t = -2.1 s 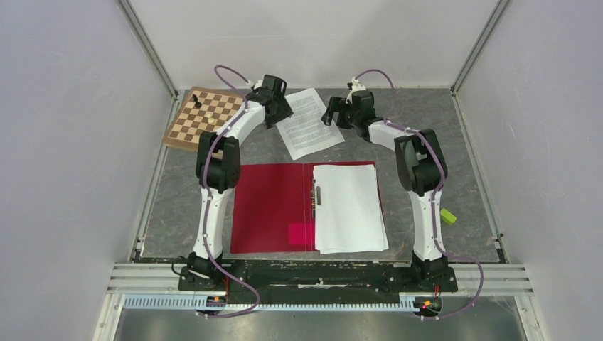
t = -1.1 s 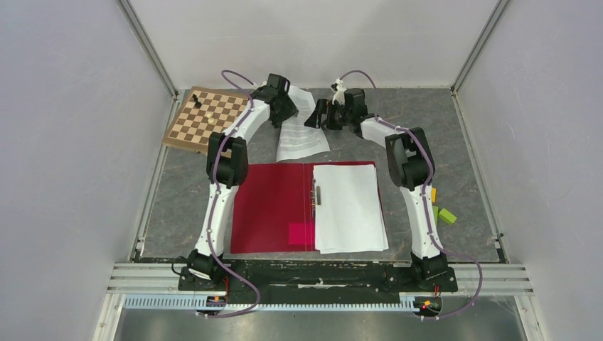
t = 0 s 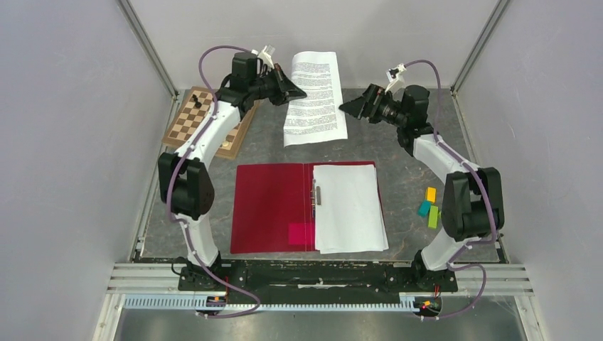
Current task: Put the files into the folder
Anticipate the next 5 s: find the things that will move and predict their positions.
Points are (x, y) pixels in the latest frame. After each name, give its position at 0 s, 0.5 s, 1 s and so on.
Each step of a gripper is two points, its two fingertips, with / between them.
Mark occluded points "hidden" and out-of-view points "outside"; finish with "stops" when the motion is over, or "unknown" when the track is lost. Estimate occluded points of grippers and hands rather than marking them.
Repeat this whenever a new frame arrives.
printed paper sheet: (316, 99) (324, 119) (335, 145) (350, 184) (349, 174) (350, 189) (352, 202) (348, 206) stops
robot's left gripper: (306, 94)/(306, 94) (315, 115)/(315, 115) (316, 143)/(322, 141) (310, 169)/(317, 167) (305, 171)/(307, 171) (315, 185)/(315, 185) (311, 188)/(312, 188) (305, 195)/(305, 195) (304, 198)/(305, 198) (303, 209)/(304, 209) (307, 218)/(307, 218)
robot's right gripper: (341, 107)/(354, 109) (337, 116)/(345, 118) (344, 135)/(345, 136) (359, 172)/(359, 172) (353, 163)/(353, 163) (369, 194)/(369, 194) (366, 192)/(366, 192) (360, 194)/(360, 194) (356, 196)/(370, 198) (361, 199)/(385, 201) (363, 221)/(386, 223)

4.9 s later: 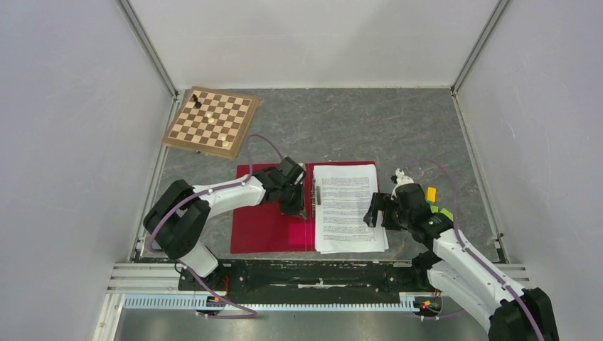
robot's right gripper: (364, 219)/(386, 220) (362, 226)/(384, 228) (362, 229)/(385, 230) (361, 227)/(384, 229) (360, 230)/(383, 231) stops

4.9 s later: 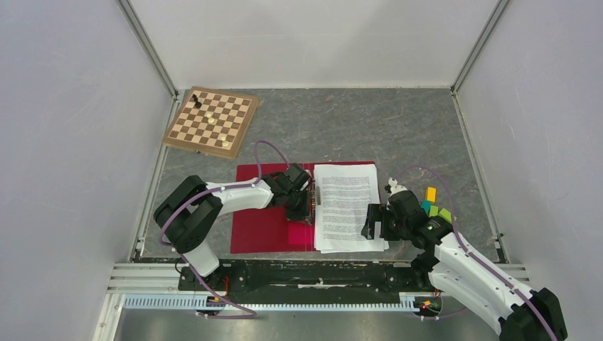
robot's left gripper: (311, 223)/(311, 223) (312, 223)/(312, 223) (312, 223)/(312, 223) (313, 223)/(313, 223) (312, 217)/(312, 217) (307, 191)/(307, 191) (308, 186)/(308, 186) (308, 185)/(308, 185) (309, 185)/(309, 185) stops
robot's right gripper: (361, 233)/(385, 233) (361, 232)/(384, 232) (358, 231)/(381, 232) (359, 231)/(382, 231) (363, 217)/(389, 217) (364, 188)/(387, 192) (359, 183)/(381, 187) stops

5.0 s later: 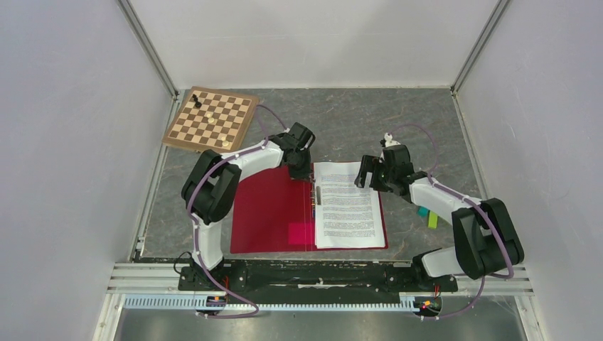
printed paper sheet: (348, 204) (348, 204) (348, 204) (348, 204) (347, 203) (347, 200) (349, 193) (352, 189) (356, 187) stops
red folder: (308, 207) (308, 207) (308, 207) (308, 207) (308, 207) (308, 206) (310, 202) (313, 198) (316, 195) stops
stack of white paper: (349, 205) (349, 205) (349, 205) (349, 205) (348, 204) (348, 201) (350, 194) (352, 190) (356, 188) stops
robot's left gripper: (310, 180)/(310, 180) (281, 176)/(281, 176) (264, 191)/(264, 191) (265, 191)/(265, 191) (269, 192)/(269, 192) (270, 191)/(270, 191) (271, 192)/(271, 192) (271, 191)/(271, 191) (270, 196)/(270, 196) (268, 194)/(268, 194) (262, 213)/(262, 213)
robot's right gripper: (356, 181)/(379, 185) (338, 183)/(357, 180) (320, 201)/(332, 197) (316, 196)/(323, 194) (317, 195)/(320, 194) (316, 197)/(318, 196) (320, 201)/(322, 200) (329, 185)/(331, 185) (329, 186)/(333, 185) (332, 179)/(337, 178) (316, 169)/(320, 167)

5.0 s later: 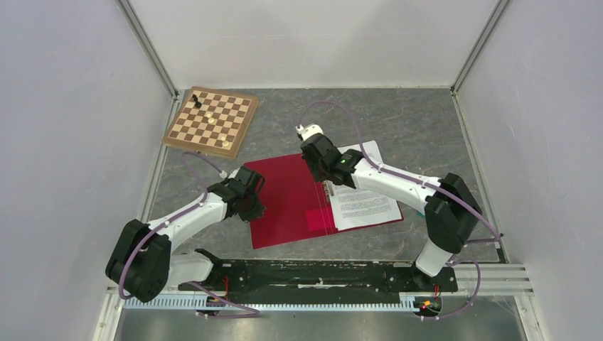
robot's right gripper: (316, 171)/(320, 169) (318, 177)/(321, 174) (319, 178)/(322, 176) (319, 178)/(322, 176) (320, 181)/(322, 179) (323, 185)/(324, 184) (327, 187)/(328, 187) (328, 189)/(328, 189) (329, 193)/(329, 193) stops

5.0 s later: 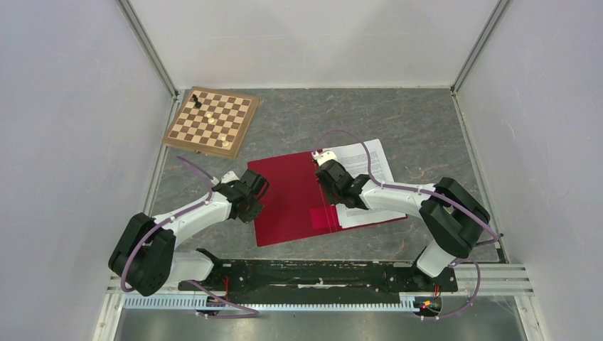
printed paper sheet: (363, 183) (364, 182) (364, 182) (364, 182) (364, 182) (364, 182) (364, 182) (362, 180) (362, 173) (367, 165) (370, 164)
red folder: (323, 191) (324, 190) (324, 190) (324, 190) (324, 190) (324, 190) (324, 190) (323, 191) (323, 188) (327, 178) (328, 174)
stack of white paper: (363, 184) (364, 183) (364, 183) (364, 183) (364, 183) (364, 183) (364, 183) (362, 180) (362, 174) (367, 166) (370, 165)
robot's left gripper: (255, 214)/(255, 214) (256, 213)/(256, 213) (256, 213)/(256, 213) (256, 213)/(256, 213) (256, 212)/(256, 212) (261, 202)/(261, 202) (249, 193)/(259, 187) (249, 198)/(262, 190) (253, 205)/(267, 196) (253, 202)/(268, 192) (266, 190)/(278, 182)
robot's right gripper: (333, 194)/(334, 193) (334, 194)/(334, 194) (333, 194)/(333, 194) (333, 193)/(333, 193) (335, 194)/(335, 194) (333, 189)/(341, 186) (328, 190)/(336, 187) (330, 188)/(331, 187) (331, 180)/(331, 180) (336, 171)/(336, 171) (340, 168)/(340, 168)

